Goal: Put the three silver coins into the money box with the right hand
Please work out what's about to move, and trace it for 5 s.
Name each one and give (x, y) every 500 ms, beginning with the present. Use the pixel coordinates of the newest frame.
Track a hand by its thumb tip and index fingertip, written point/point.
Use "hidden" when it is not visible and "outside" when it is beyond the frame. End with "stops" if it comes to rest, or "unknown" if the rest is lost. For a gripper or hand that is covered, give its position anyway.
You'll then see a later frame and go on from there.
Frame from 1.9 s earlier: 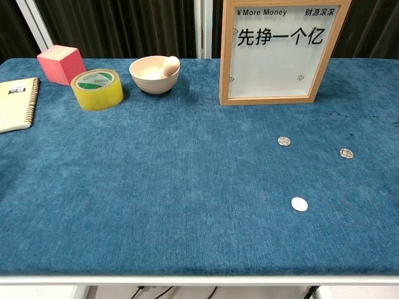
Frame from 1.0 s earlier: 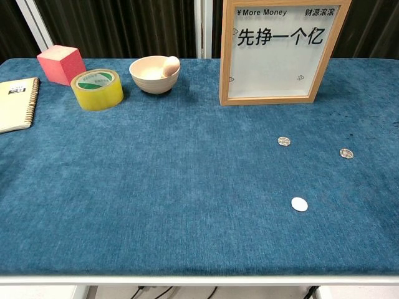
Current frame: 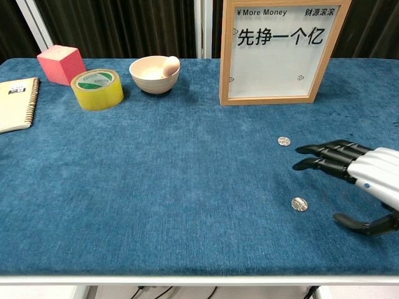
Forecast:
silver coin: (299, 204) (299, 204) (299, 204) (299, 204) (299, 202) (299, 200) (300, 202) (298, 203) (295, 201) (295, 197) (299, 191)
right robot hand: (335, 216)/(294, 168) (326, 217)/(295, 185) (321, 219)/(294, 194) (319, 219)/(293, 198) (316, 217)/(293, 201) (311, 211)/(293, 202) (301, 203)/(291, 201) (297, 203)/(288, 199) (292, 201)/(281, 190) (294, 198)/(293, 196) (297, 192)/(297, 190)

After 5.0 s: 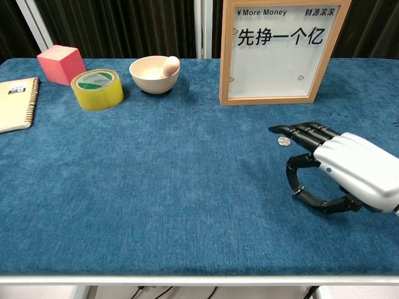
silver coin: (299, 191) hidden hidden hidden hidden hidden hidden (267, 79) (257, 90) (254, 93) (254, 93)
robot's right hand: (289, 162) (317, 71) outside outside outside outside outside outside outside (388, 1) (339, 134)

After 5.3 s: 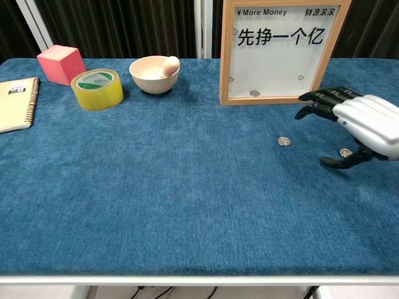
right robot hand: (321, 159)/(296, 118) (304, 151)/(289, 128) (298, 153)/(280, 126) (295, 154)/(279, 129) (295, 153)/(282, 134) (295, 151)/(283, 137) (294, 150)/(282, 138) (292, 147)/(281, 139) (289, 143)/(281, 138) (286, 141)/(277, 135) (283, 140)/(274, 134)

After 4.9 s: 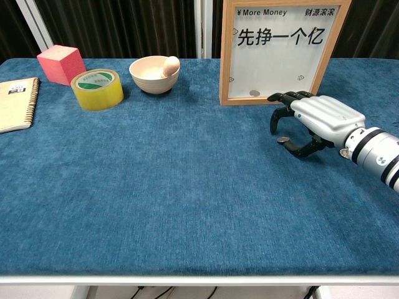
silver coin: (283, 140) (282, 139) (281, 134) (286, 116) (305, 40) hidden hidden hidden hidden hidden (272, 77)
right robot hand: (283, 141)/(273, 133) (282, 140)/(278, 136) (282, 134)/(279, 134) (288, 113)/(284, 115) (311, 36)/(303, 35) outside outside outside outside outside outside

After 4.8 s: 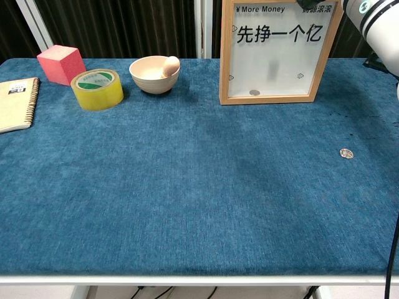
silver coin: (273, 70) (271, 93) stops
right robot hand: outside outside outside outside (390, 155)/(362, 117) (377, 154)/(362, 130) (370, 162)/(355, 142) (362, 164)/(347, 145) (359, 164)/(344, 150) (358, 163)/(344, 152) (357, 160)/(344, 153)

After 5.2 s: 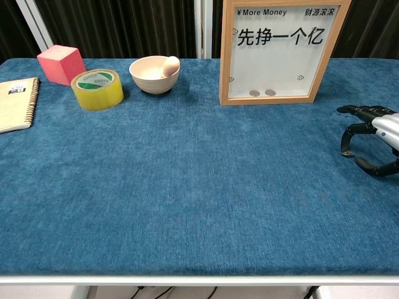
silver coin: (347, 153) (347, 151) (347, 153) (346, 152) (345, 150) (348, 130) (354, 93) hidden hidden hidden hidden
right robot hand: (356, 159)/(344, 153) (354, 157)/(343, 151) (350, 154)/(342, 149) (347, 154)/(337, 143) (345, 151)/(342, 146) (349, 131)/(347, 128) (356, 95)/(352, 91) outside outside outside outside

